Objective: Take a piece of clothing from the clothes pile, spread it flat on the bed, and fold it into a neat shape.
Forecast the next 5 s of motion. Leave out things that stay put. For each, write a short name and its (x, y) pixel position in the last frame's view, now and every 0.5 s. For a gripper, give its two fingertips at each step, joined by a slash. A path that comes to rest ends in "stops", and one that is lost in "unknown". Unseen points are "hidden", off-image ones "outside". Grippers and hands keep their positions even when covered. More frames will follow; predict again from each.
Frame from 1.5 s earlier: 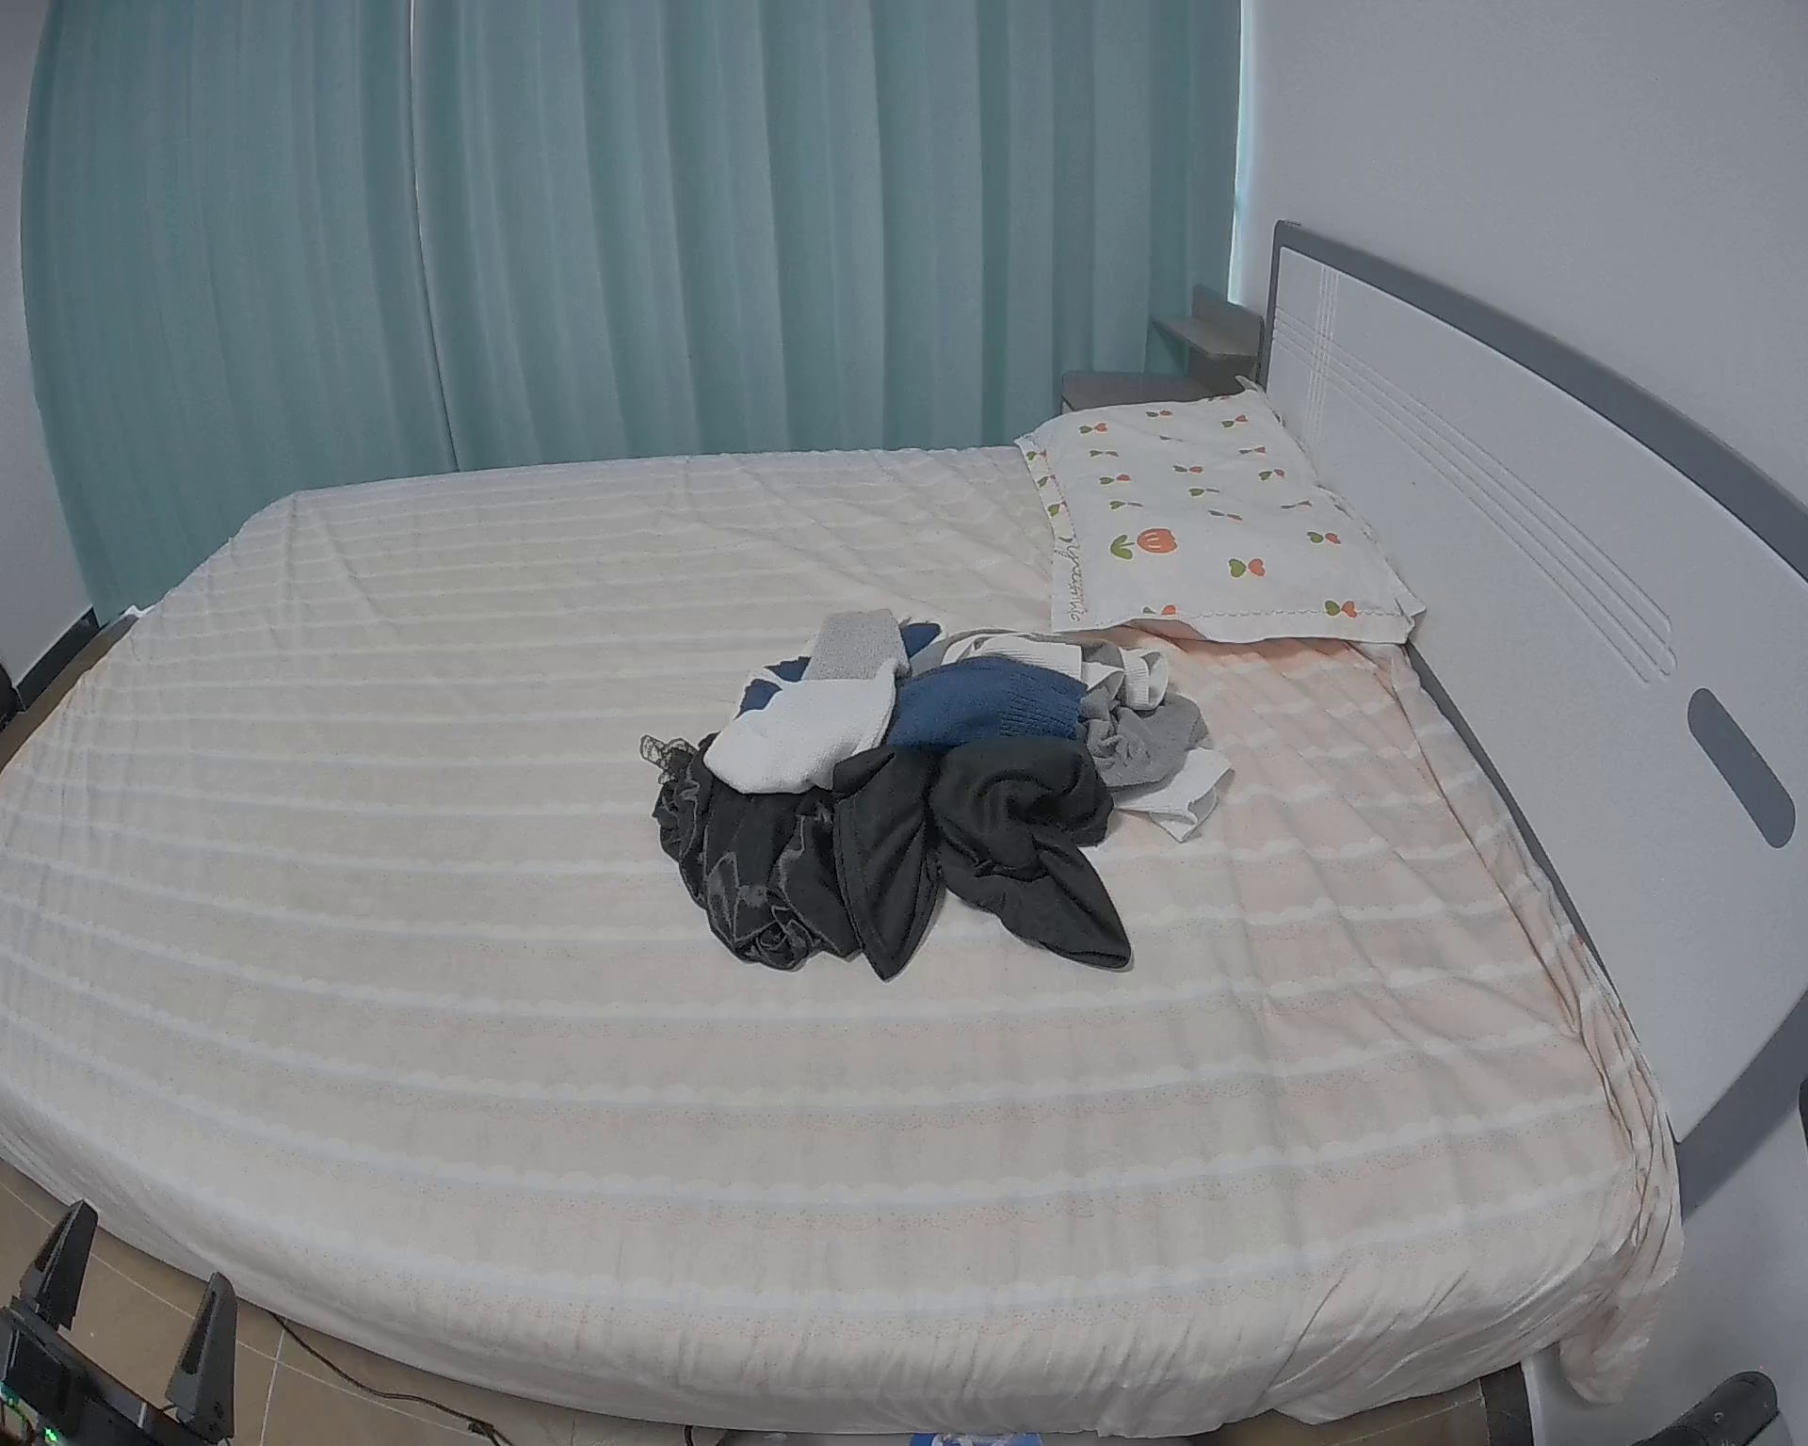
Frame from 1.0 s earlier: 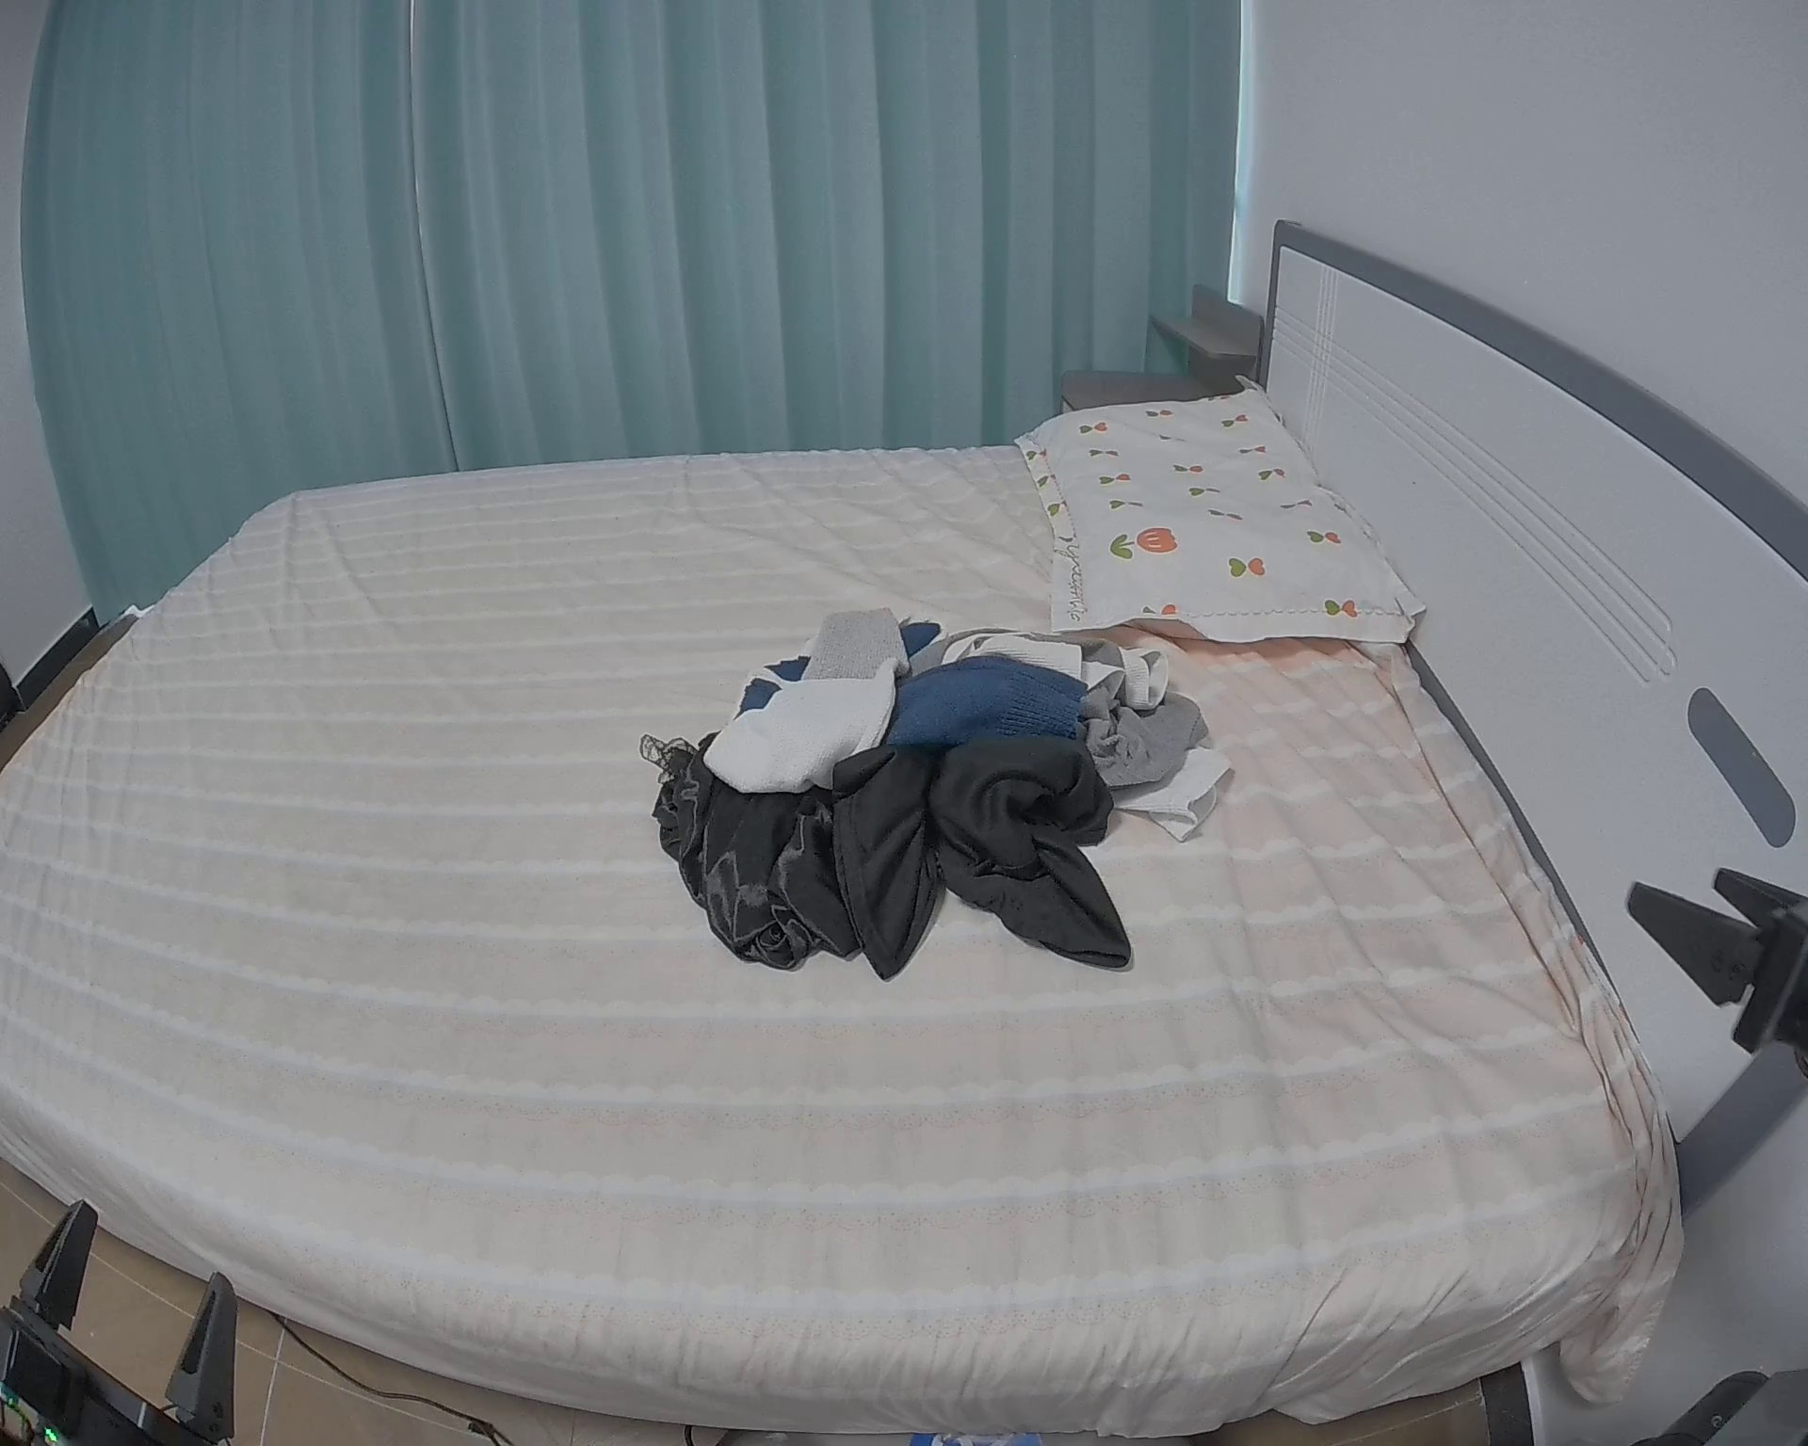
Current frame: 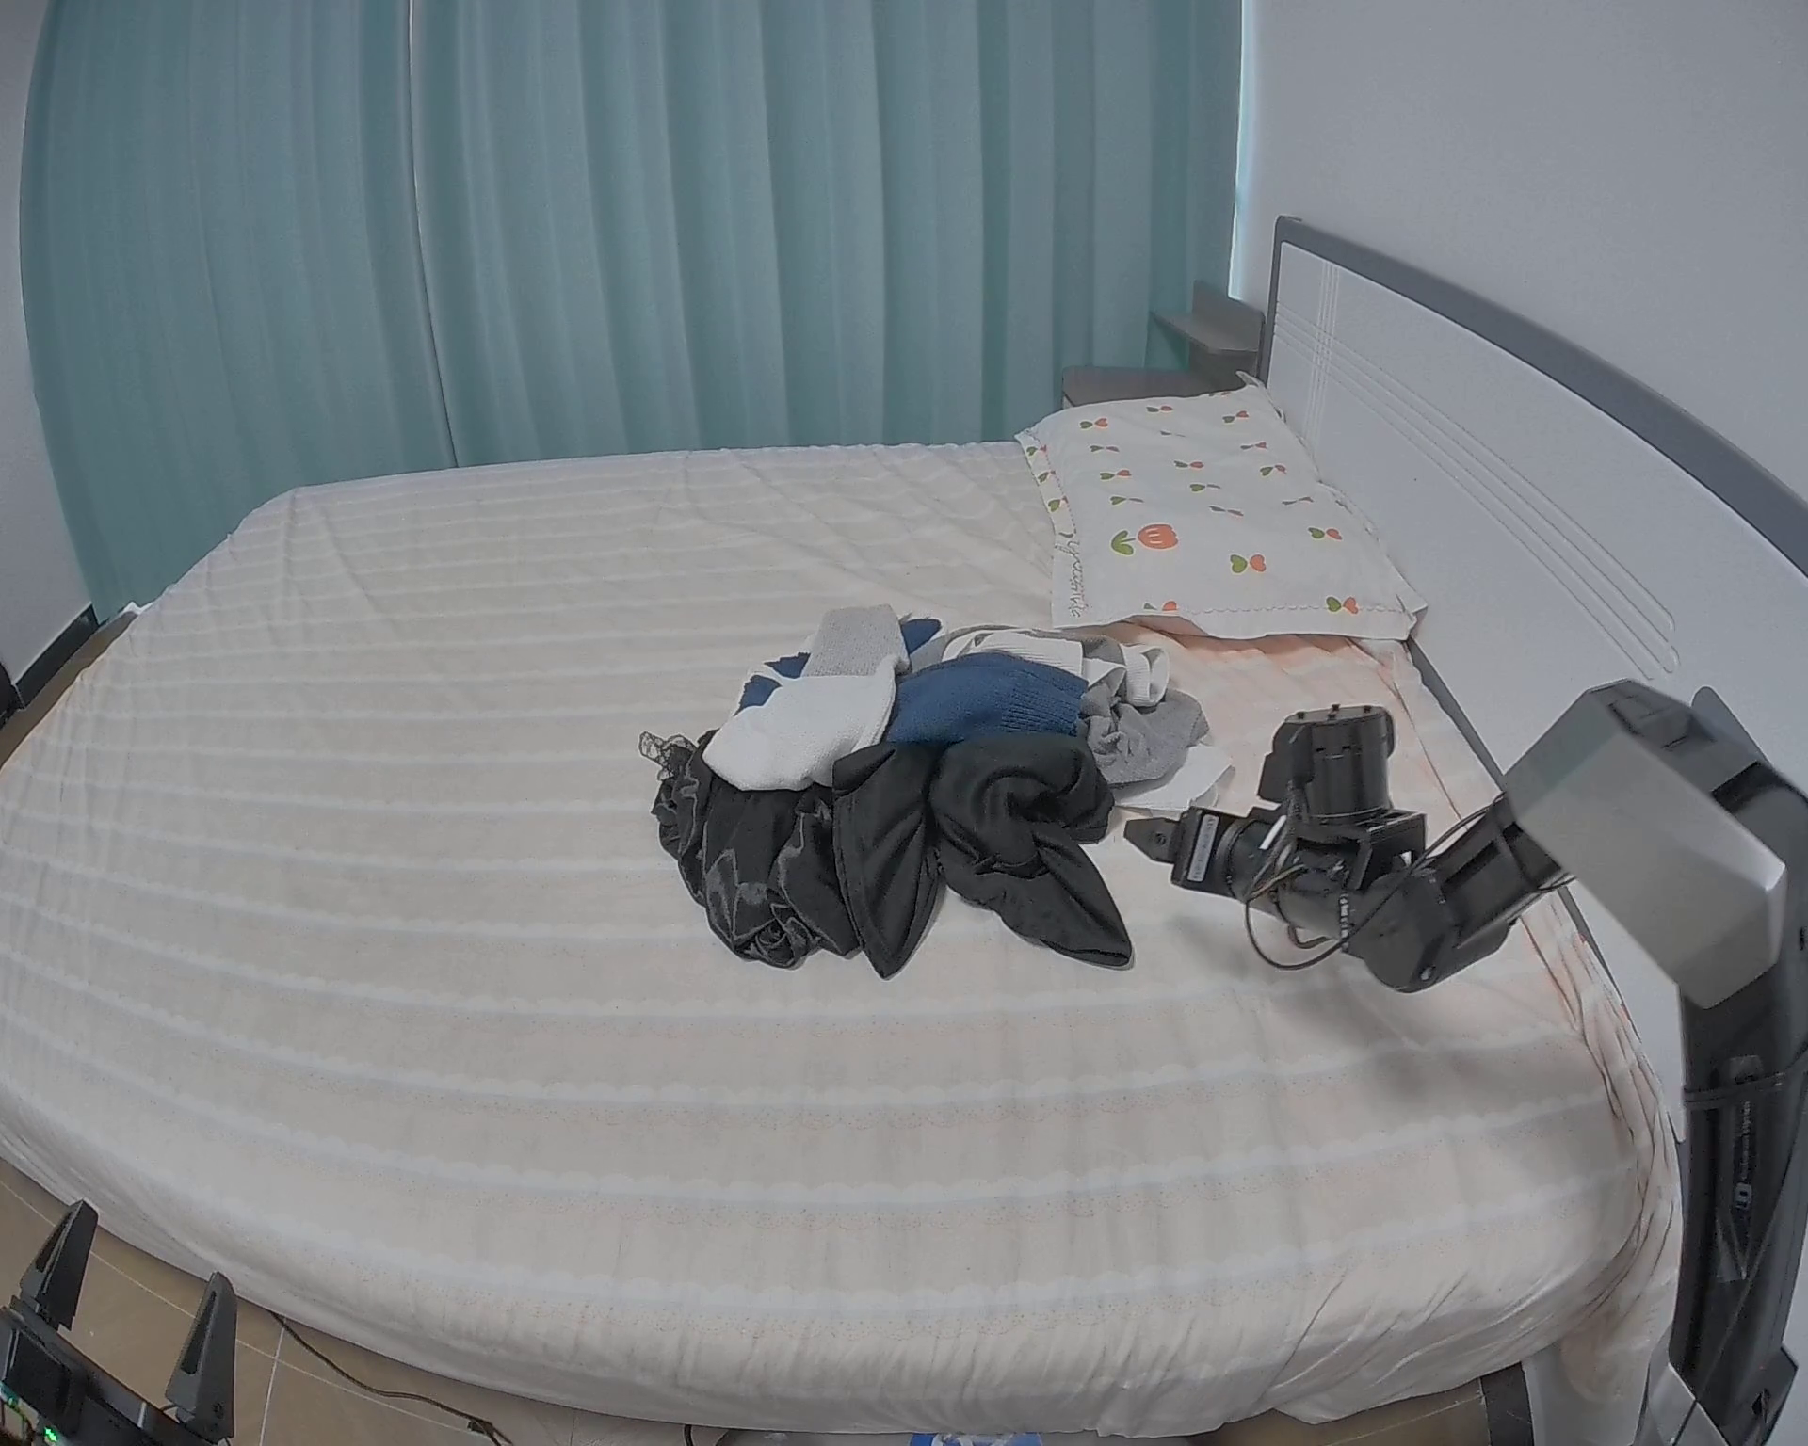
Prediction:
black T-shirt: (977, 839) (977, 840) (977, 841) (993, 856) (1033, 892) (1072, 927) (1096, 955) (1096, 969) (1096, 977) (1096, 975) (1083, 967)
robot's left gripper: (90, 1207)/(221, 1278) (90, 1207)/(221, 1278) (90, 1207)/(221, 1278) (87, 1204)/(216, 1274) (17, 1040)/(121, 1099) (274, 939)/(399, 949) (648, 981)/(791, 960) (894, 1028)/(1018, 996) (944, 1060)/(1059, 1026) (980, 1038)/(989, 1035) (939, 920)/(946, 916)
robot's right gripper: (1141, 821)/(1246, 845) (1054, 861)/(1154, 886) (1053, 886)/(1092, 897) (1112, 923)/(1117, 925) (1205, 955)/(1210, 958) (1289, 988)/(1294, 992) (1287, 1074)/(1292, 1077) (1272, 1103)/(1278, 1105) (1271, 1107)/(1276, 1109) (1270, 1099)/(1275, 1102) (1276, 932)/(1281, 936)

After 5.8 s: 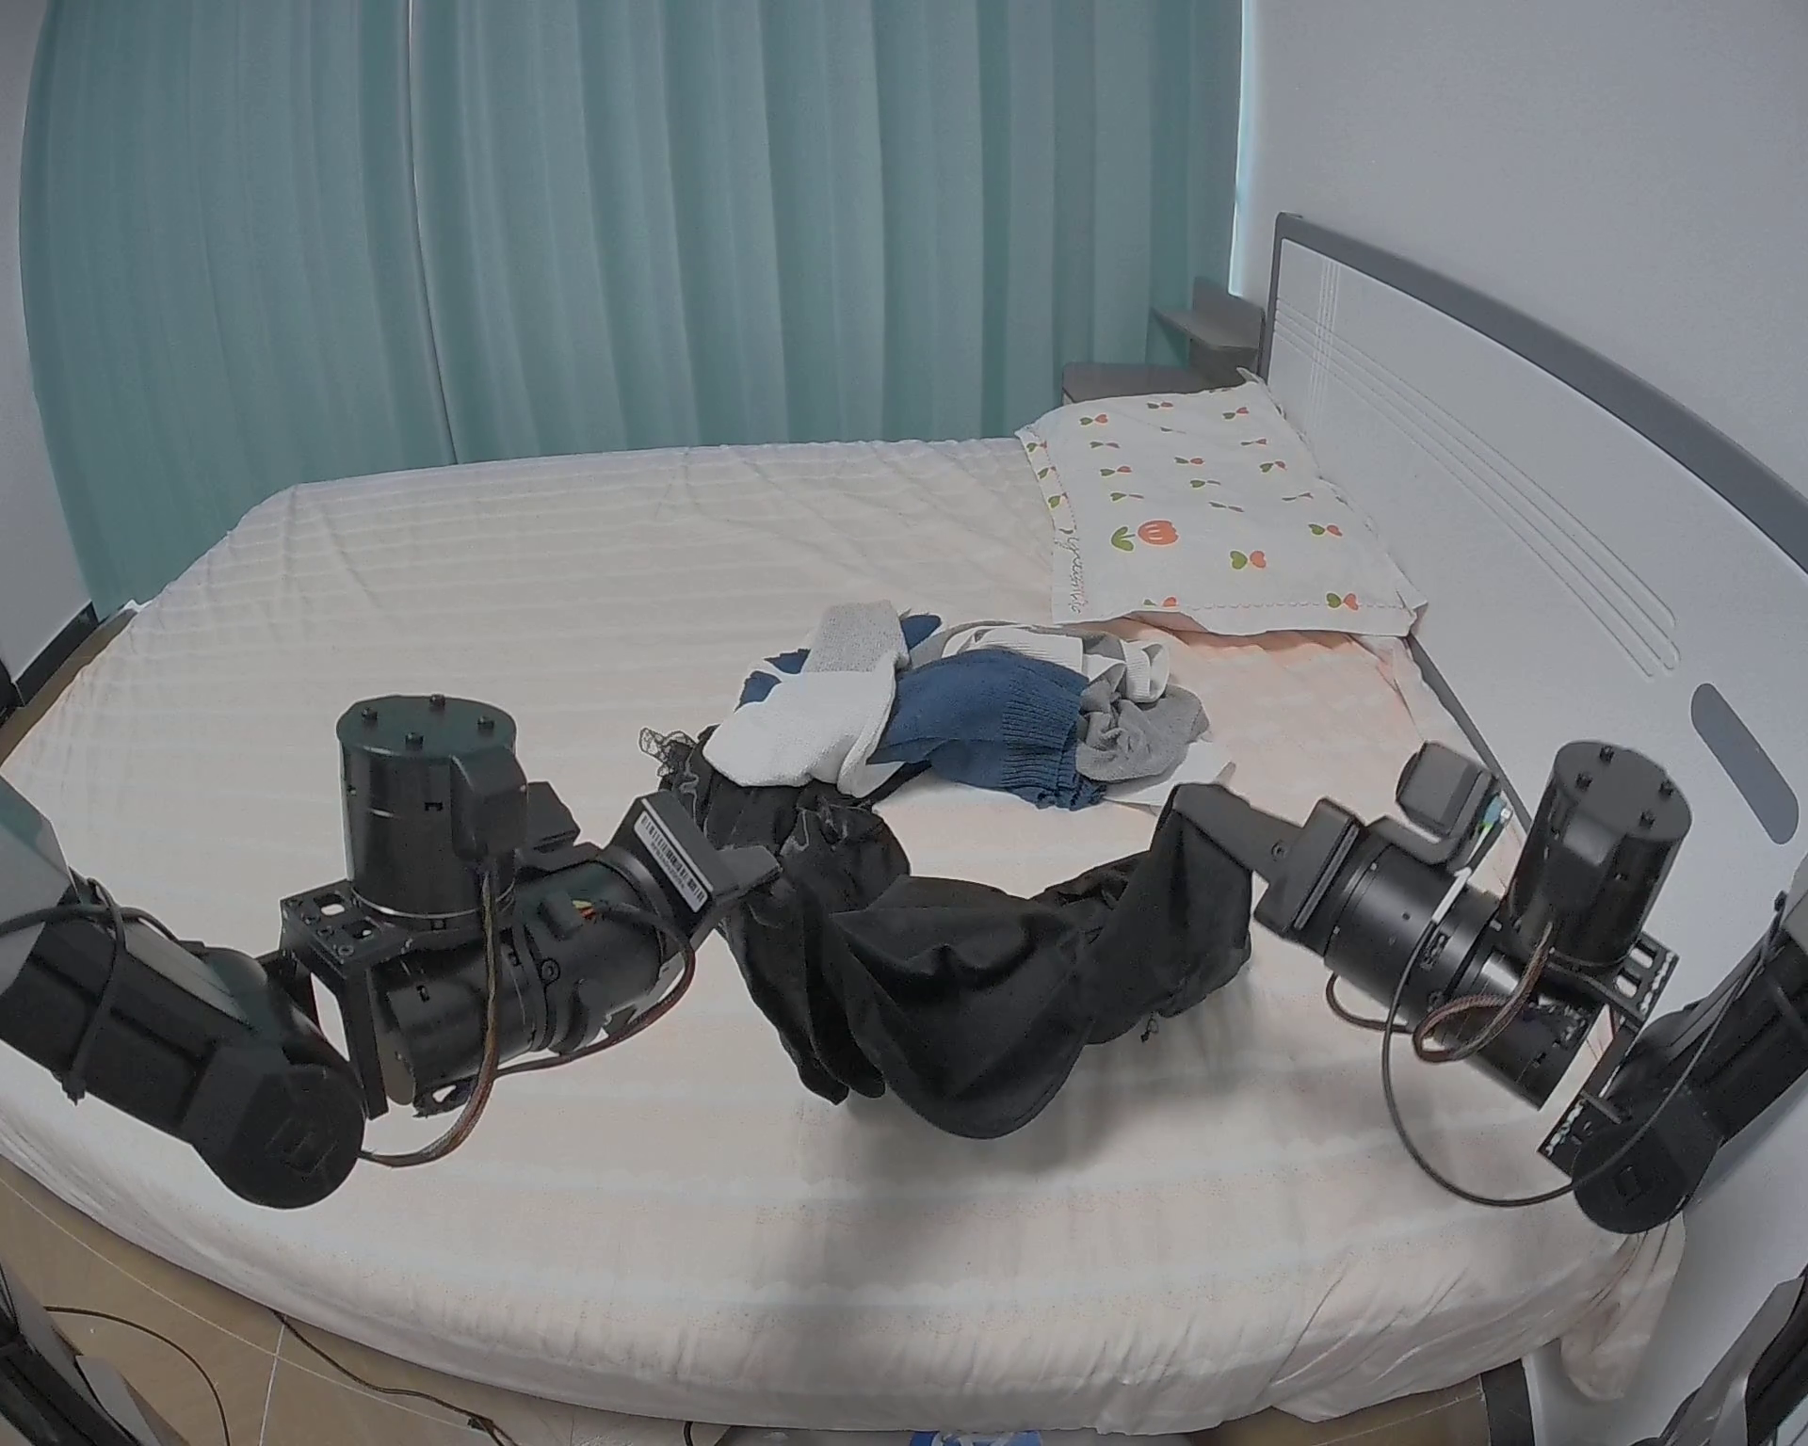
black T-shirt: (975, 977) (982, 982) (994, 978) (989, 990) (979, 1005) (973, 1013) (968, 1017) (971, 1023) (1006, 1034) (1074, 1030) (1065, 942)
robot's left gripper: (766, 871)/(772, 864) (759, 917)/(765, 909) (747, 934)/(752, 927) (723, 911)/(728, 903) (710, 909)/(715, 901) (700, 906)/(705, 898) (684, 897)/(689, 889) (683, 898)/(688, 890) (686, 920)/(691, 912) (750, 1023)/(758, 1016) (664, 743)/(670, 731)
robot's right gripper: (1191, 790)/(1196, 793) (1164, 881)/(1169, 884) (1168, 871)/(1173, 873) (1161, 840)/(1167, 843) (1119, 822)/(1125, 825) (1091, 829)/(1097, 831) (1057, 827)/(1063, 829) (1051, 834)/(1058, 835) (1135, 839)/(1141, 841) (1207, 920)/(1213, 921) (1466, 470)/(1465, 479)

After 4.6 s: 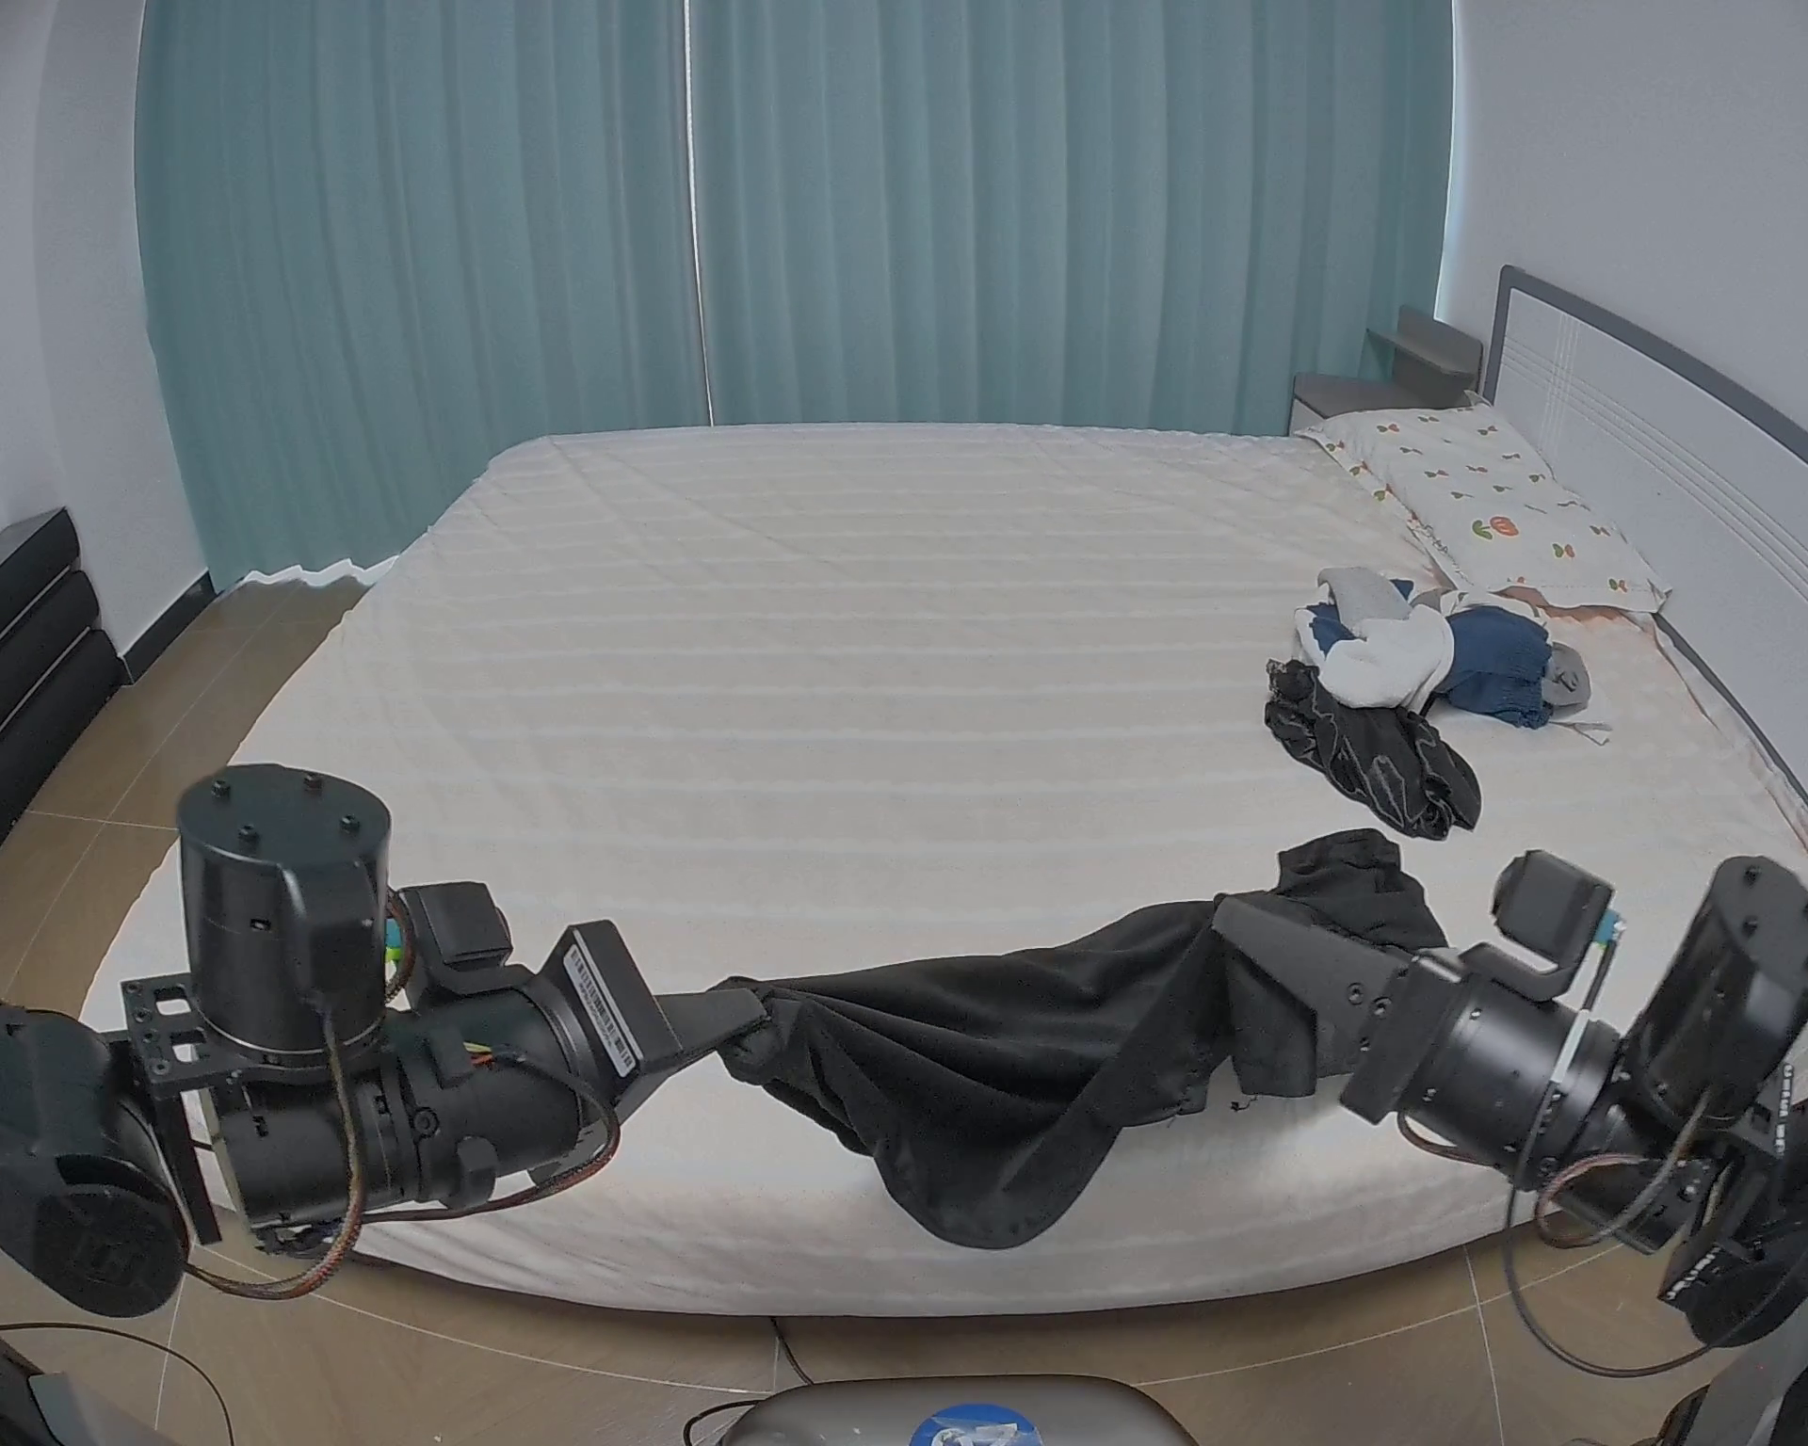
black T-shirt: (1088, 1028) (1059, 921) (1136, 796) (1068, 853) (1082, 954) (1071, 1035) (1054, 1096) stops
robot's left gripper: (751, 1016)/(758, 1009) (624, 630)/(629, 617) (620, 480)/(625, 467) (692, 596)/(697, 586) (743, 650)/(748, 642) (769, 718)/(774, 709) (747, 817)/(811, 715) (692, 882)/(758, 782) (659, 1018)/(733, 917) (616, 1093)/(702, 1001) (614, 1118)/(702, 1029)
robot's right gripper: (1234, 905)/(1239, 906) (1535, 286)/(1534, 296) (1485, 65)/(1488, 74) (1337, 278)/(1341, 284) (1323, 392)/(1328, 397) (1288, 548)/(1293, 553) (1236, 713)/(1323, 758) (1282, 751)/(1366, 795) (1279, 888)/(1367, 922) (1309, 1043)/(1406, 1027) (1374, 1077)/(1381, 1075)

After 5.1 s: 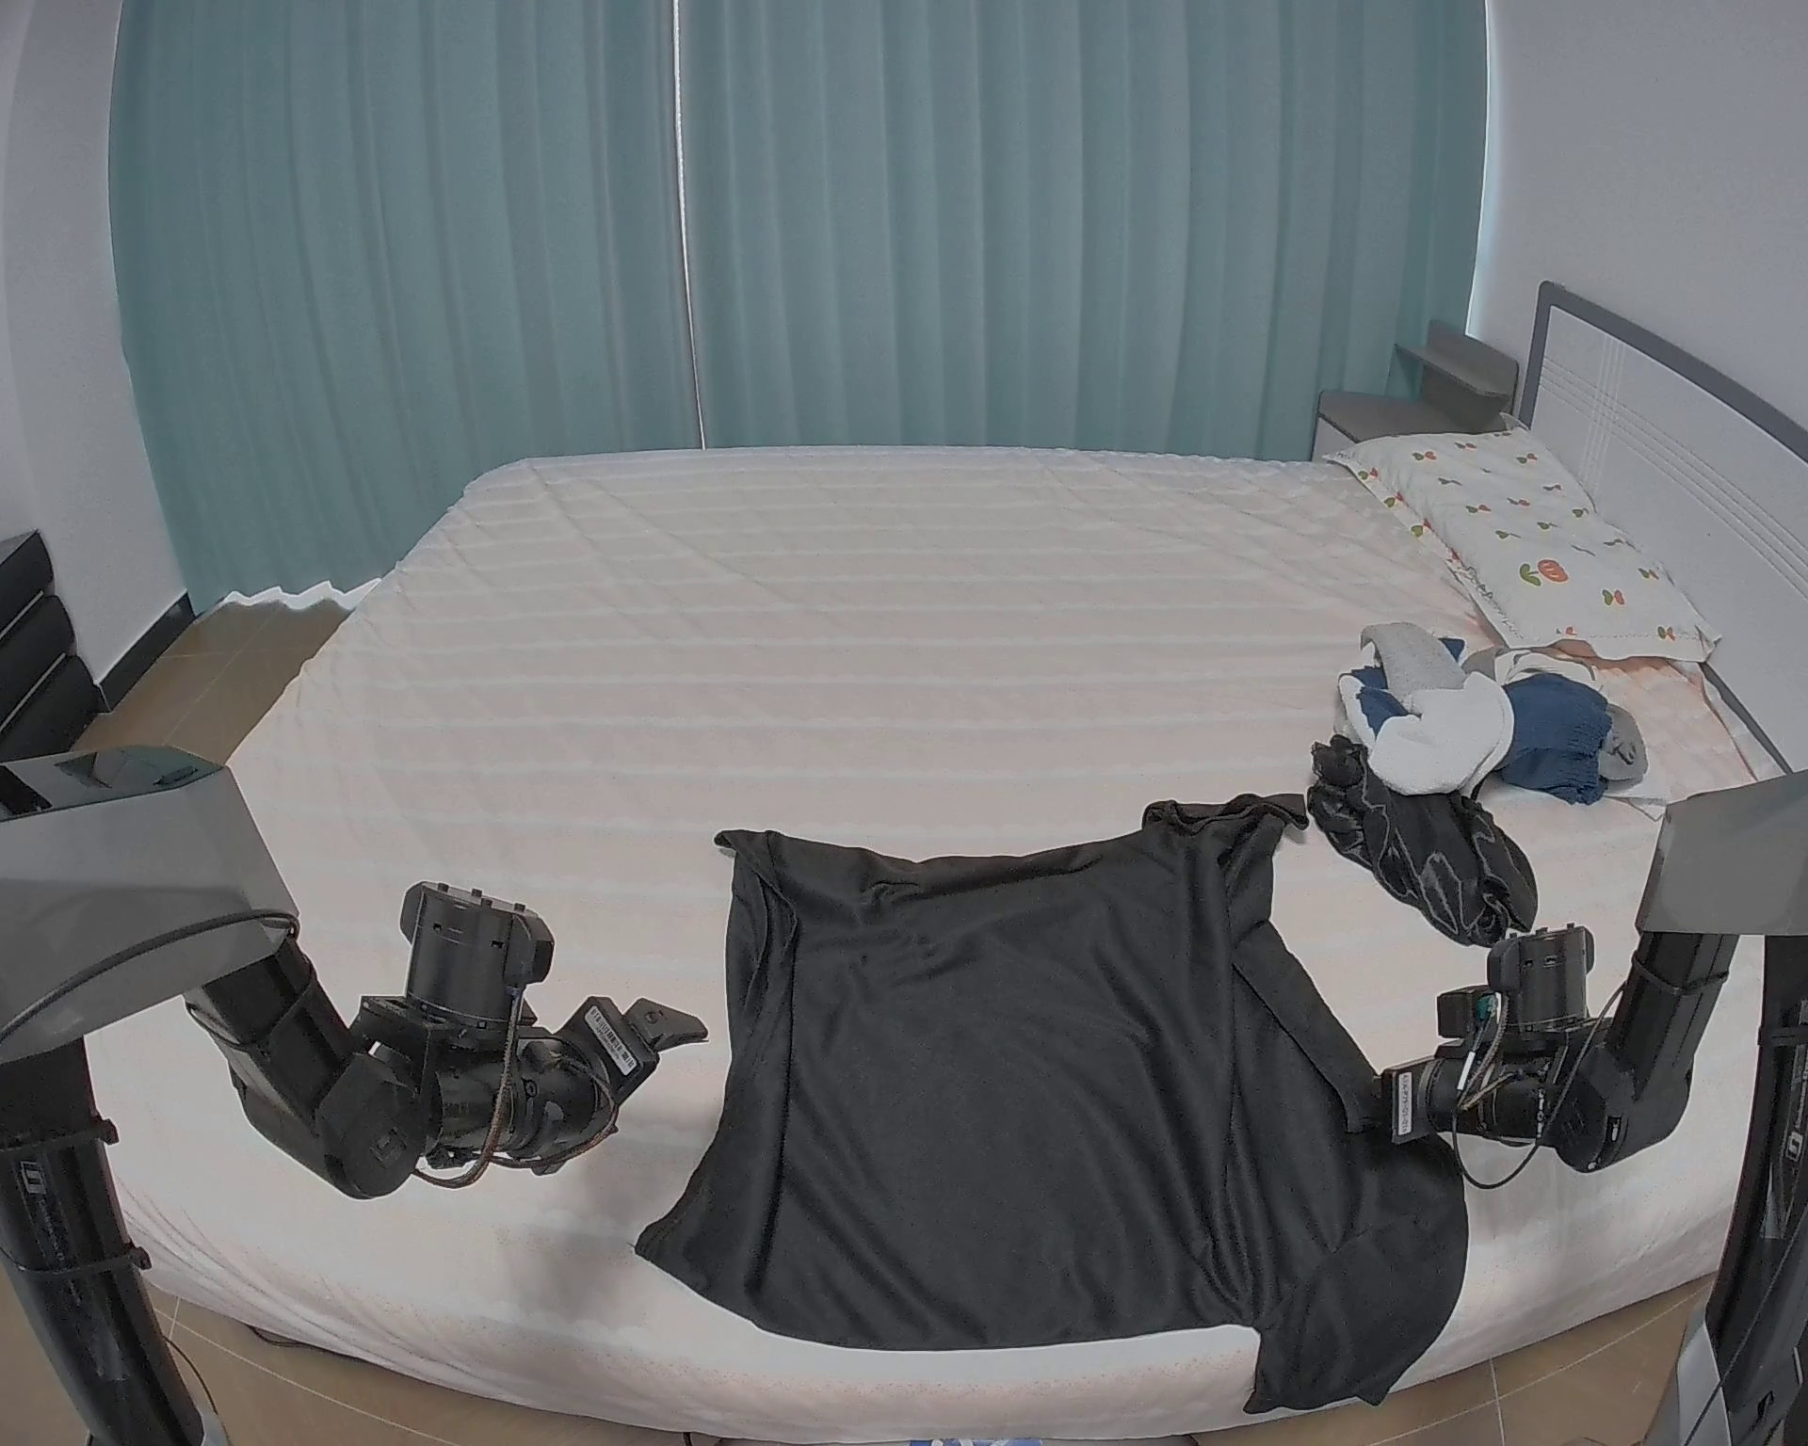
robot's left gripper: (615, 1120)/(703, 1030) (615, 1123)/(703, 1034) (616, 1129)/(705, 1041) (625, 1144)/(717, 1058) (624, 1173)/(723, 1099) (641, 1237)/(759, 1186) (670, 1260)/(677, 1258) (577, 1301)/(584, 1299) (525, 1321)/(532, 1319) (500, 1320)/(580, 1293) (497, 1308)/(609, 1264)
robot's right gripper: (1382, 1075)/(1388, 1073) (1352, 1065)/(1423, 1049) (1344, 1068)/(1369, 1063) (1383, 1034)/(1393, 1034) (1395, 1012)/(1473, 1035) (1439, 1018)/(1512, 1049) (1438, 1073)/(1509, 1101) (1435, 1122)/(1509, 1143) (1403, 1170)/(1478, 1185) stops

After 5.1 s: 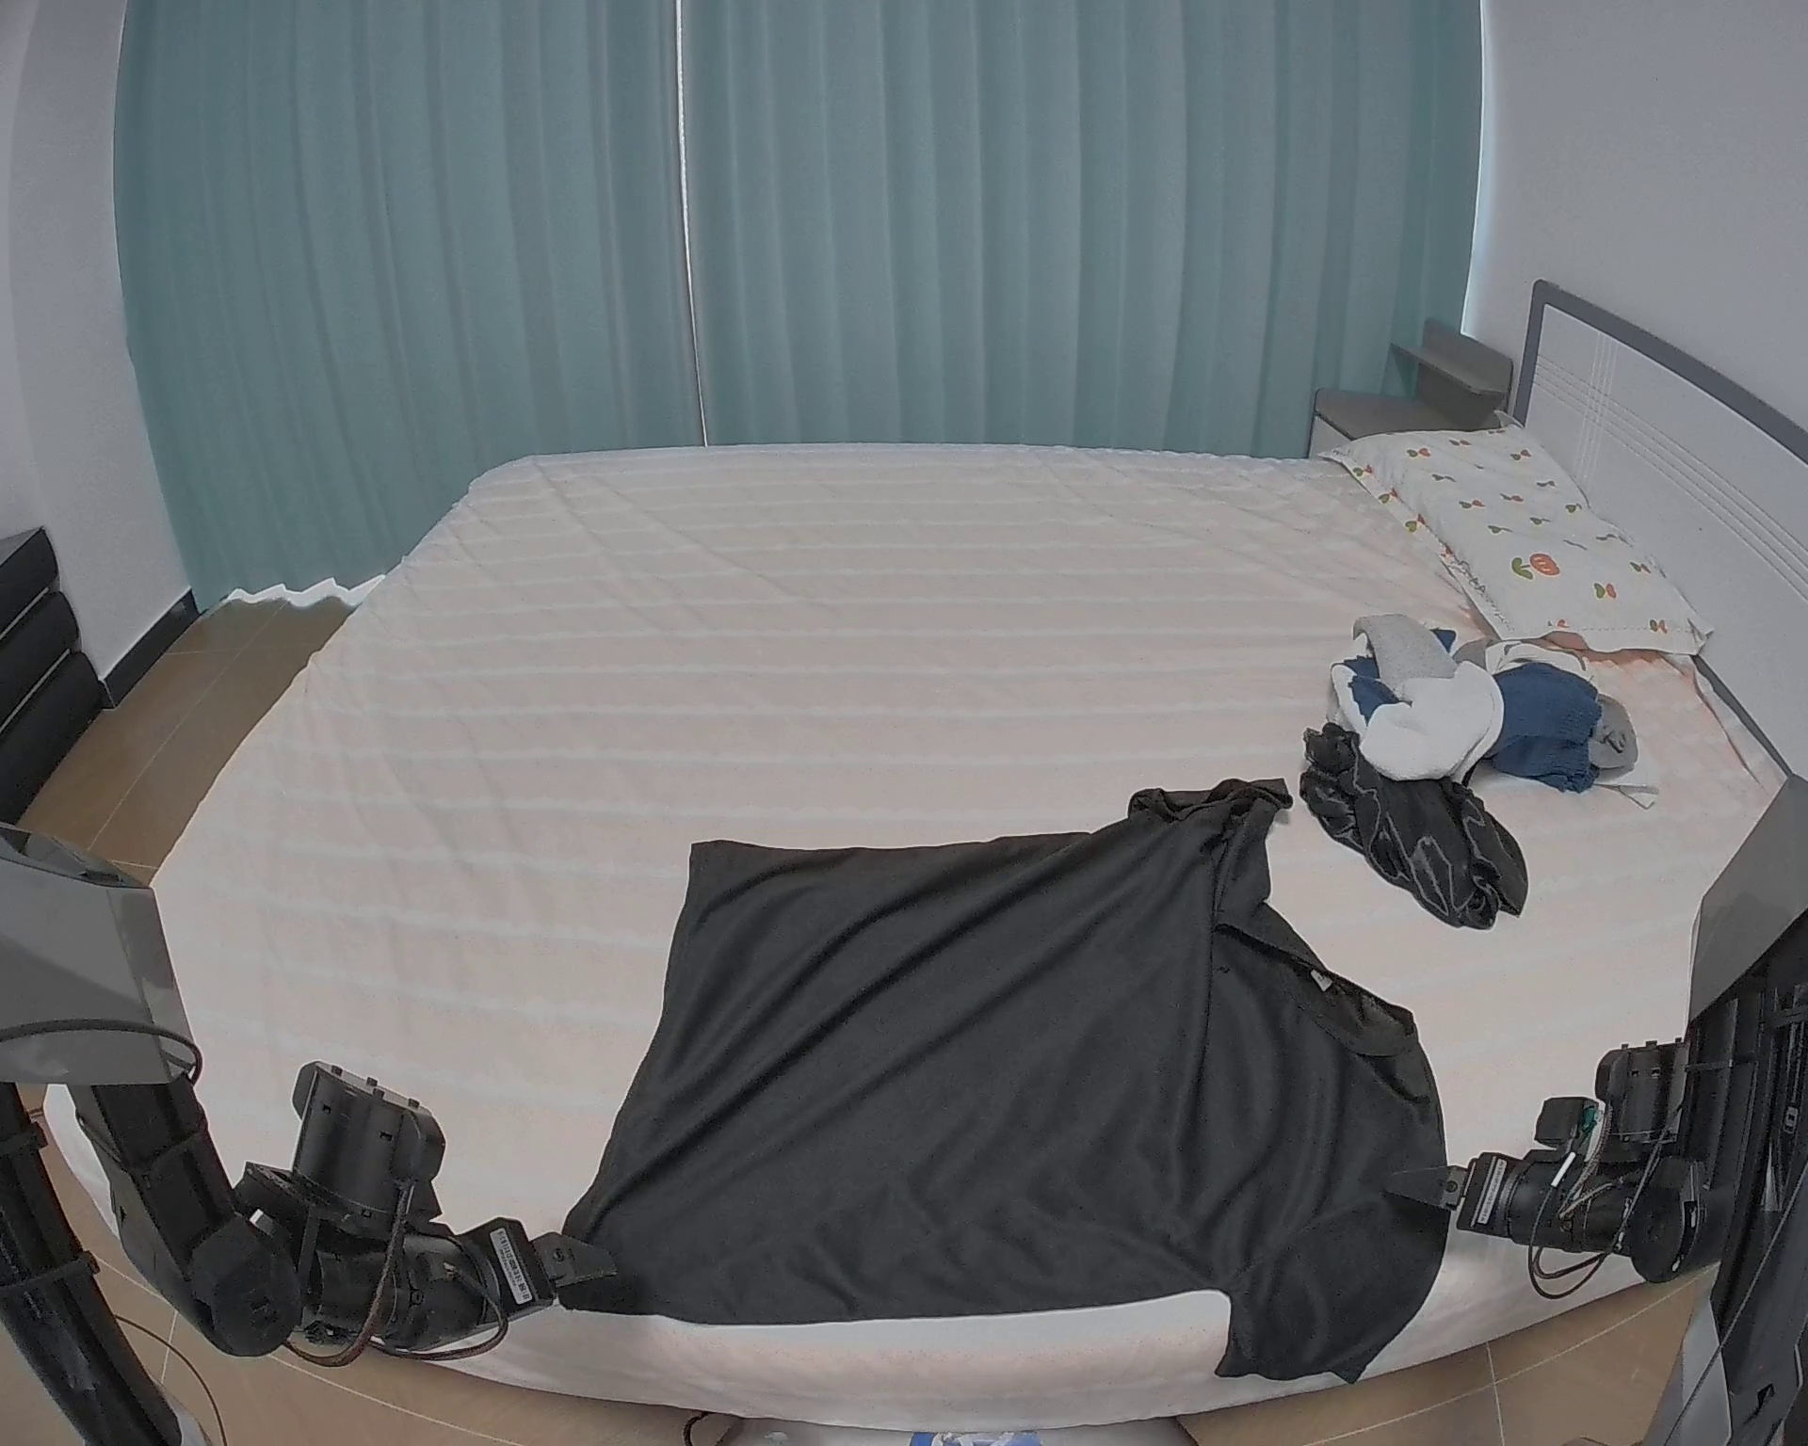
black T-shirt: (1025, 1087) (1020, 1034) (1020, 1034) (1030, 1034) (1040, 1039) (1040, 1056) (1040, 1095) (1040, 1118) stops
robot's left gripper: (498, 1309)/(610, 1265) (513, 1293)/(618, 1237) (515, 1290)/(619, 1234) (518, 1284)/(621, 1227) (523, 1277)/(624, 1215) (543, 1213)/(641, 1144) (553, 1182)/(647, 1106) (560, 1187)/(648, 1103) (565, 1196)/(654, 1113) stops
robot's right gripper: (1397, 1179)/(1471, 1199) (1387, 1133)/(1456, 1164) (1384, 1132)/(1409, 1143) (1448, 1170)/(1452, 1171) (1443, 1164)/(1495, 1176) (1464, 1048)/(1526, 1086) (1391, 983)/(1468, 1014) (1285, 914)/(1375, 944) (1250, 923)/(1326, 945) (1333, 910)/(1338, 912) (1374, 913)/(1381, 917)

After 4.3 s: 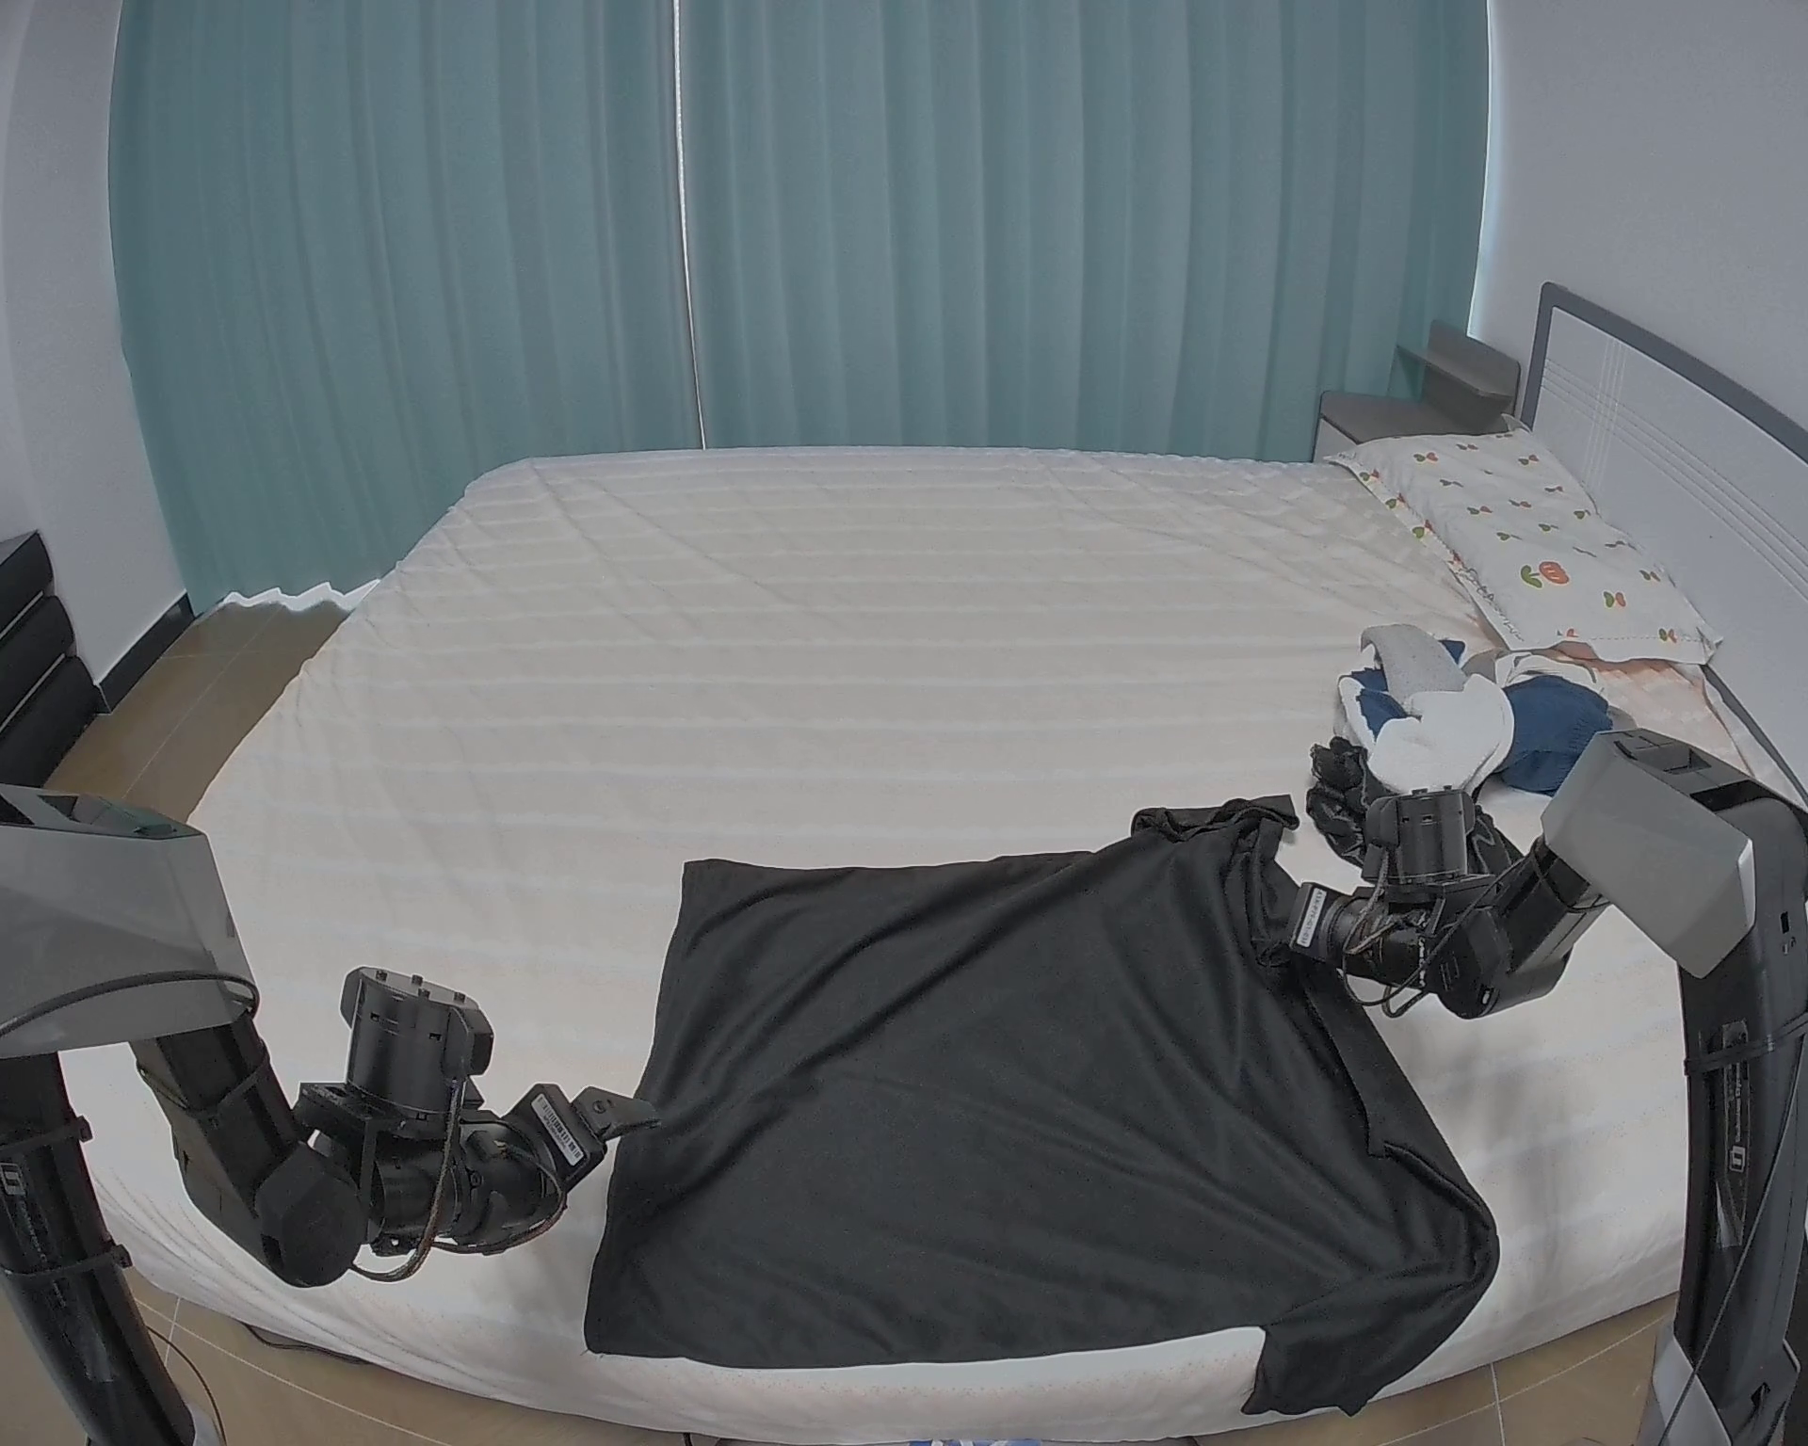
black T-shirt: (1040, 1116) (1042, 1113) (1044, 1111) (1045, 1110) (1045, 1110) (1045, 1101) (1044, 1087) (1042, 1073) (1016, 1071) (982, 1068) (958, 1073)
robot's left gripper: (565, 1198)/(654, 1116) (564, 1201)/(654, 1119) (564, 1201)/(653, 1120) (563, 1202)/(653, 1120) (564, 1203)/(653, 1121) (570, 1173)/(656, 1085) (599, 1148)/(689, 1061) (608, 1163)/(696, 1073) (615, 1168)/(703, 1077) (612, 1161)/(697, 1068) (606, 1165)/(690, 1071)
robot's right gripper: (1304, 919)/(1309, 921) (1365, 907)/(1370, 909) (1351, 872)/(1421, 918) (1297, 887)/(1382, 926) (1372, 876)/(1447, 924) (1389, 864)/(1453, 926) (1376, 884)/(1442, 950) (1357, 889)/(1424, 956) (1315, 896)/(1387, 960) (1269, 905)/(1345, 965) (1195, 838)/(1272, 903)

